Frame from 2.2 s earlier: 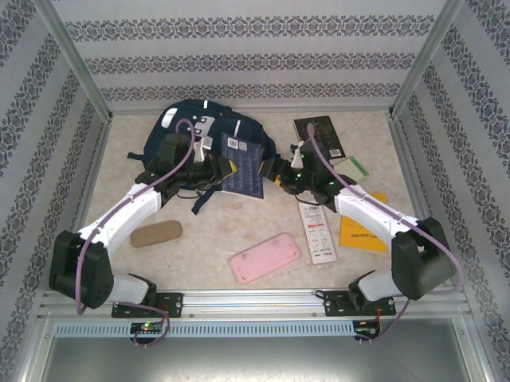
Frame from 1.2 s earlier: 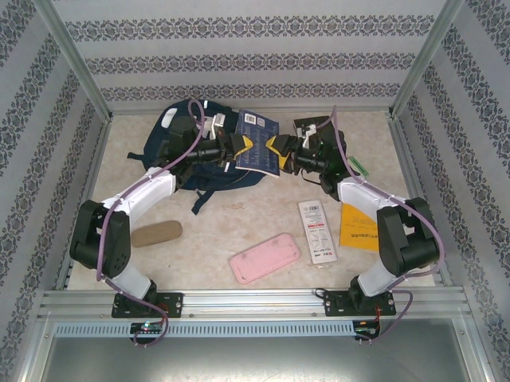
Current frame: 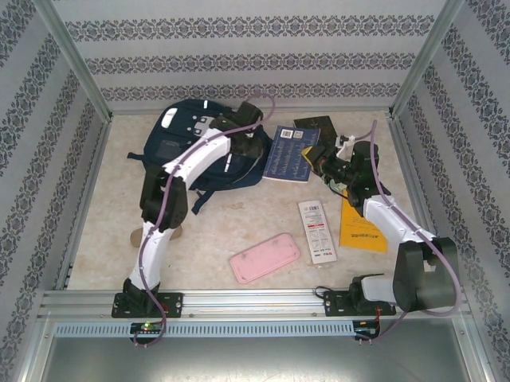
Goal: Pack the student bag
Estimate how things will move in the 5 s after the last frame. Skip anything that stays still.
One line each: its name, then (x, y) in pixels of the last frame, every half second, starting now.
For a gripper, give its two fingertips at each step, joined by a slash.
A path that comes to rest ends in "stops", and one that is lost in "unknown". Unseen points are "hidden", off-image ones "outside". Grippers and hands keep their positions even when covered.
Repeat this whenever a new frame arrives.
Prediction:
navy backpack: (207, 146) (207, 146) (207, 146) (221, 146) (222, 144) (224, 142) (217, 144) (209, 148) (206, 149) stops
blue book: (291, 154) (292, 160) (291, 162) (265, 152) hidden hidden hidden hidden hidden hidden hidden
robot's left gripper: (242, 149)/(254, 151) (235, 154)/(245, 158) (240, 149)/(241, 149) (235, 127)/(236, 127) (231, 119)/(231, 119) (235, 118)/(235, 117) (231, 116)/(231, 116) (219, 130)/(219, 130) (214, 141)/(222, 141) (212, 149)/(226, 147) (215, 154)/(228, 152)
robot's right gripper: (303, 152)/(303, 154) (304, 158)/(304, 160) (303, 160)/(303, 162) (278, 150)/(279, 151) (239, 133)/(240, 135) (219, 131)/(220, 133) (222, 131)/(230, 143) (243, 141)/(251, 150) (302, 148)/(303, 148) (312, 151)/(312, 151) (301, 159)/(301, 159)

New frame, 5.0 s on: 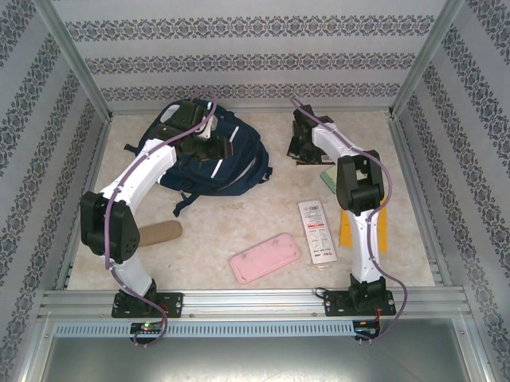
navy backpack: (202, 150) (202, 150) (202, 149) (202, 149) (201, 149) (201, 149) (198, 148) (192, 148) (190, 148) stops
black book: (314, 142) (300, 150) (300, 150) (300, 150) (298, 150) (296, 150) (292, 150) (290, 151) (290, 151) (286, 149) (282, 145)
robot's left gripper: (216, 155)/(229, 153) (229, 157)/(242, 155) (265, 151)/(277, 149) (272, 154)/(283, 151) (273, 156)/(283, 153) (276, 158)/(284, 156) (271, 159)/(280, 157) (262, 162)/(272, 160) stops
robot's right gripper: (298, 160)/(299, 160) (281, 166)/(283, 167) (301, 140)/(312, 144) (310, 144)/(321, 149) (311, 152)/(322, 157) (305, 155)/(317, 160) (306, 155)/(318, 161) (307, 156)/(317, 160) (305, 156)/(315, 160) (296, 154)/(304, 160) (289, 145)/(293, 150)

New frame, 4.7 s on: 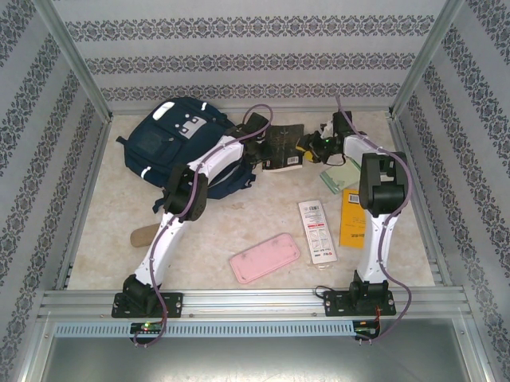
navy backpack: (188, 148) (188, 148) (188, 148) (188, 148) (188, 148) (198, 146) (207, 142) (209, 137) (210, 134) stops
black book: (283, 147) (283, 145) (285, 144) (284, 143) (279, 145) (272, 138) (251, 130) hidden hidden hidden hidden
robot's left gripper: (263, 160)/(269, 158) (265, 161)/(271, 159) (258, 144)/(269, 142) (216, 157)/(228, 160) (217, 168)/(218, 169) (221, 140)/(221, 140) (216, 122)/(216, 122) (213, 113)/(214, 112) (216, 108)/(216, 108) (213, 106)/(213, 106) (203, 101)/(204, 101)
robot's right gripper: (296, 147)/(301, 154) (294, 149)/(294, 150) (296, 142)/(298, 144) (292, 148)/(293, 150) (289, 149)/(291, 151) (281, 140)/(283, 143) (262, 133)/(263, 135) (229, 137)/(230, 139) (215, 121)/(215, 124) (215, 146)/(216, 148) (209, 121)/(210, 123)

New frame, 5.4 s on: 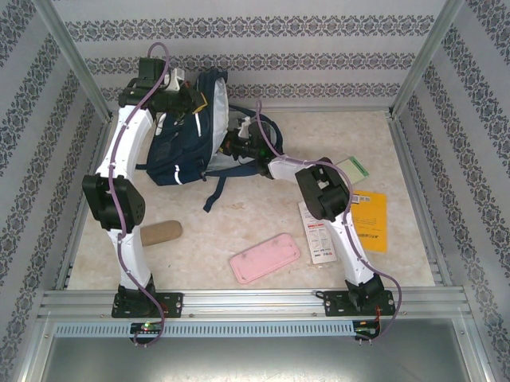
navy backpack: (207, 134) (207, 134) (208, 134) (208, 135) (207, 139) (208, 145) (213, 154) (211, 152) stops
yellow book: (364, 220) (364, 220) (364, 220) (364, 220) (364, 220) (364, 220) (364, 220) (358, 214) (334, 195) (331, 193) (330, 193)
small green notebook: (344, 174) (344, 174) (344, 174) (344, 174) (344, 174) (344, 174) (344, 174) (342, 169) (338, 154) stops
white stationery packet: (317, 233) (317, 233) (317, 233) (317, 233) (317, 233) (317, 233) (317, 233) (314, 233) (298, 228) stops
robot's left gripper: (204, 103)/(205, 103) (205, 103)/(206, 102) (207, 103)/(207, 103) (210, 104)/(210, 103) (211, 108)/(212, 108) (224, 129)/(224, 129) (237, 143)/(244, 140) (249, 154)/(258, 152) (257, 159)/(266, 157) (279, 172)/(289, 171) (300, 182)/(311, 182)
robot's right gripper: (211, 138)/(212, 140) (205, 143)/(206, 145) (216, 149)/(218, 151) (206, 148)/(207, 148) (214, 155)/(215, 156) (267, 146)/(271, 150) (337, 196)/(346, 204) (342, 213)/(350, 221) (304, 182)/(313, 189) (317, 178)/(329, 186) (338, 195)/(349, 204)

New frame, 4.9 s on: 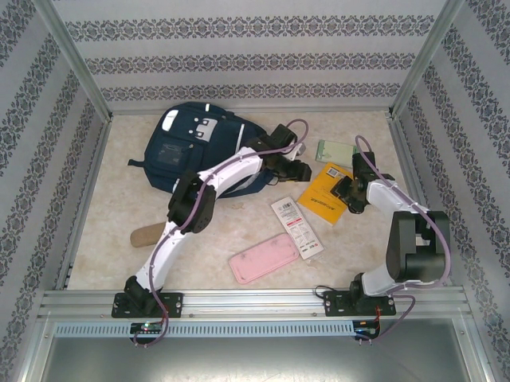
yellow book: (330, 193) (329, 192) (328, 190) (321, 185) (318, 184) (318, 184) (318, 184) (319, 184) (319, 183) (318, 176) (309, 146)
robot's left gripper: (297, 180)/(308, 180) (303, 188)/(314, 189) (305, 188)/(314, 186) (314, 178)/(321, 173) (314, 185)/(322, 181) (296, 158)/(306, 157) (291, 176)/(301, 177) (297, 183)/(305, 183) (310, 180)/(316, 176) (307, 183)/(309, 182) (294, 136)/(295, 135)
robot's right gripper: (337, 193)/(348, 203) (336, 197)/(347, 206) (333, 194)/(344, 203) (331, 192)/(341, 201) (325, 189)/(335, 198) (327, 190)/(336, 197) (328, 191)/(336, 197) (328, 190)/(336, 196) (328, 188)/(336, 194) (327, 182)/(338, 191) (323, 150)/(331, 165)

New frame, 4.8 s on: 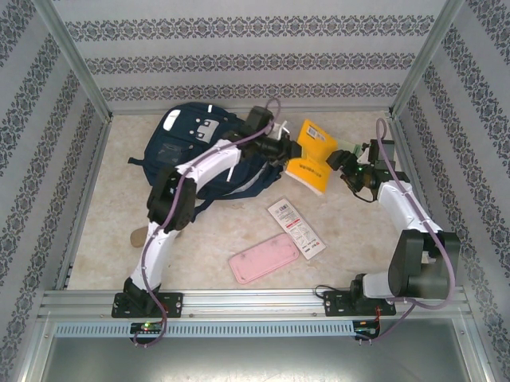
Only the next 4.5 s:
navy backpack: (210, 152) (210, 152) (210, 152) (210, 152) (209, 152) (209, 150) (209, 149) (209, 143) (210, 140) (213, 139)
yellow book: (312, 157) (304, 130) (304, 136) (303, 142) (299, 146) (291, 149) (282, 151) (261, 149) (239, 147) hidden
robot's left gripper: (302, 159)/(304, 158) (294, 132)/(295, 130) (291, 131)/(292, 129) (263, 144)/(272, 141) (243, 156)/(257, 160) (247, 164)/(247, 164) (238, 138)/(238, 139) (223, 120)/(223, 119) (221, 110)/(221, 110) (223, 110)/(223, 110)
robot's right gripper: (328, 162)/(340, 176) (320, 135)/(323, 151) (318, 131)/(317, 132) (316, 139)/(316, 142) (317, 149)/(317, 152) (317, 150)/(317, 153) (300, 151)/(301, 154) (273, 151)/(274, 153) (248, 146)/(249, 149) (222, 138)/(223, 140)

